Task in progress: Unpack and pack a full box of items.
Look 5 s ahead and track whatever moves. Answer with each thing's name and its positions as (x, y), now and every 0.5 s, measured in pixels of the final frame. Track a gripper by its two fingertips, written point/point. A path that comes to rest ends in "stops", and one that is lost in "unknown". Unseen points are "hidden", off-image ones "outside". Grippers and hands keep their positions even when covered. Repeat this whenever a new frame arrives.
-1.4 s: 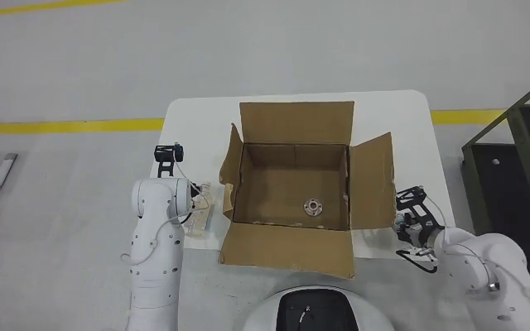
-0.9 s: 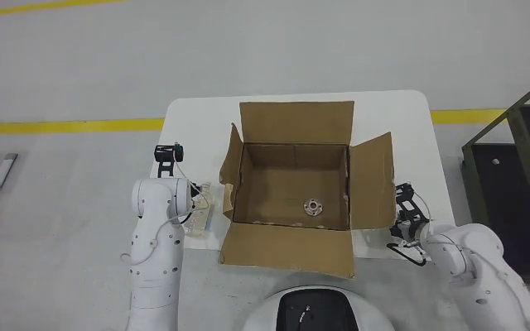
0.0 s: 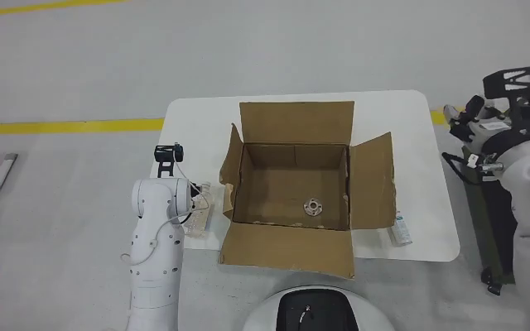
robot's right gripper: (441, 110)/(473, 107) (343, 166)/(343, 166) (342, 171)/(343, 171) (318, 175)/(319, 175) (312, 180)/(312, 179) (312, 191)/(313, 191) (305, 203)/(321, 195) (292, 211)/(334, 189) (292, 209)/(332, 185) (296, 211)/(328, 193) (304, 210)/(328, 197)

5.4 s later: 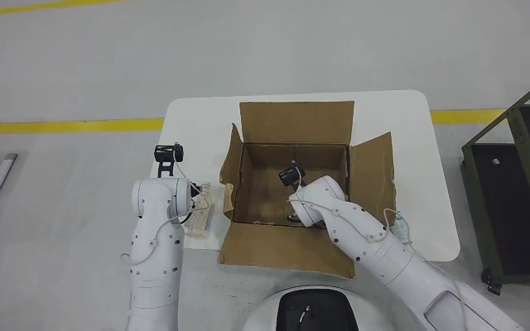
round metal flange: hidden hidden hidden hidden hidden (336, 167) (365, 175) (414, 188) (440, 202) (433, 218) (427, 224)
robot's right gripper: (305, 209)/(325, 197) (304, 212)/(324, 201) (305, 212)/(325, 201) (309, 207)/(314, 204) (306, 180)/(312, 177) (323, 176)/(330, 174) (414, 130)/(423, 130) (458, 183)/(466, 184) (443, 195)/(452, 195) (433, 217)/(441, 217) (426, 224)/(433, 224)

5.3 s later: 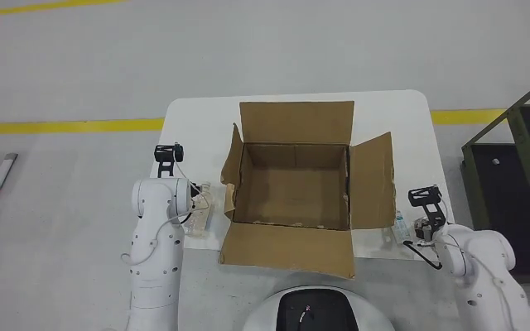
clear plastic water bottle: (199, 210) (199, 210) (199, 210) (199, 210) (199, 210) (199, 210) (198, 209) (195, 202) (191, 194) (182, 137) (210, 111)
robot's left gripper: (155, 189)/(204, 189) (155, 189)/(204, 189) (155, 189)/(204, 189) (157, 189)/(205, 191) (161, 196)/(205, 212) (168, 203)/(209, 219) (169, 207)/(208, 221) (174, 207)/(208, 218) (181, 199)/(199, 204) (163, 145)/(185, 147) (194, 116)/(215, 119)
robot's right gripper: (421, 227)/(433, 226) (415, 220)/(442, 218) (437, 158)/(438, 158) (444, 137)/(445, 137) (436, 141)/(436, 141) (429, 143)/(429, 143) (433, 144)/(433, 144) (431, 143)/(431, 143) (429, 143)/(429, 143) (427, 144)/(427, 144) (434, 149)/(435, 149)

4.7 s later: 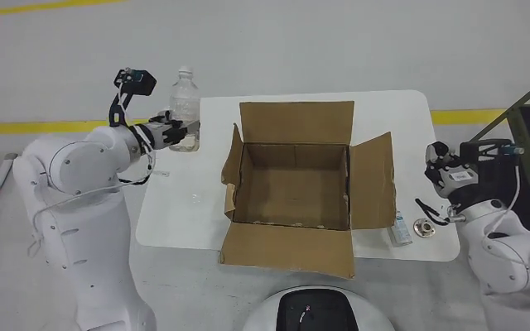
clear plastic water bottle: (185, 112) (227, 111) (269, 111) (287, 138) (299, 163) (293, 174) (283, 182) (274, 188) (263, 189) (264, 193) (264, 196)
robot's left gripper: (178, 122)/(199, 125) (195, 116)/(215, 119) (257, 109)/(274, 110) (286, 157)/(300, 150) (293, 172)/(307, 164) (286, 190)/(305, 186) (270, 193)/(289, 189) (269, 196)/(288, 192) (252, 195)/(272, 195) (251, 201)/(271, 204) (244, 199)/(281, 202)
robot's right gripper: (429, 146)/(429, 146) (434, 152)/(434, 152) (433, 152)/(434, 152) (442, 153)/(442, 153) (435, 153)/(436, 153) (434, 153)/(435, 153) (432, 154)/(433, 154) (432, 153)/(433, 153) (435, 154)/(435, 154) stops

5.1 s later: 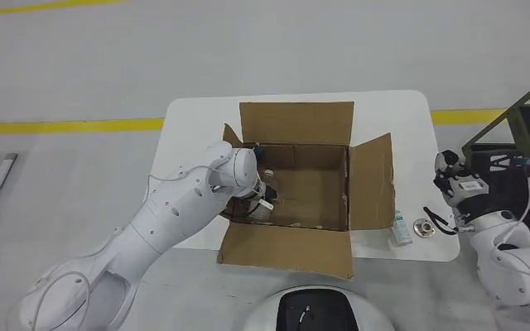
small white spray bottle: (400, 226) (400, 226) (400, 226) (400, 226) (400, 226) (400, 226) (399, 225) (408, 194) (396, 166) (366, 151) (336, 164)
robot's left gripper: (240, 199)/(283, 201) (248, 168)/(296, 172) (246, 150)/(295, 155) (246, 150)/(295, 155) (246, 150)/(295, 155) (246, 150)/(295, 155) (246, 150)/(295, 155) (246, 150)/(295, 155) (213, 128)/(264, 126) (181, 131)/(232, 119) (174, 133)/(223, 120)
robot's right gripper: (438, 154)/(439, 154) (426, 185)/(427, 184) (416, 196)/(417, 196) (406, 219)/(417, 216) (389, 228)/(423, 216) (389, 233)/(413, 224) (386, 232)/(407, 224) (397, 210)/(409, 209) (417, 146)/(427, 149) (360, 158)/(364, 160) (347, 165)/(352, 165)

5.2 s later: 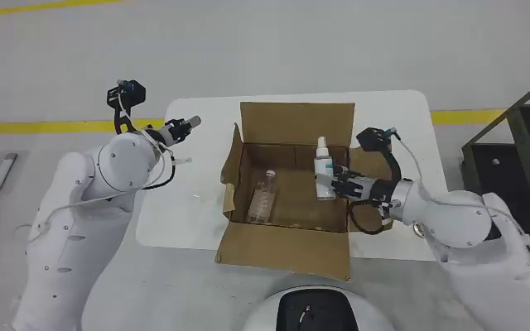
small white spray bottle: (325, 170) (301, 189) (296, 194) (291, 199) (289, 200) stops
robot's right gripper: (318, 178)/(326, 177) (296, 198)/(307, 198) (296, 202)/(307, 203) (286, 203)/(296, 206) (283, 204)/(296, 207) (279, 199)/(298, 205) (358, 147)/(359, 147) (430, 181)/(430, 181) (417, 192)/(417, 192) (429, 210)/(430, 210) (423, 222)/(445, 211)

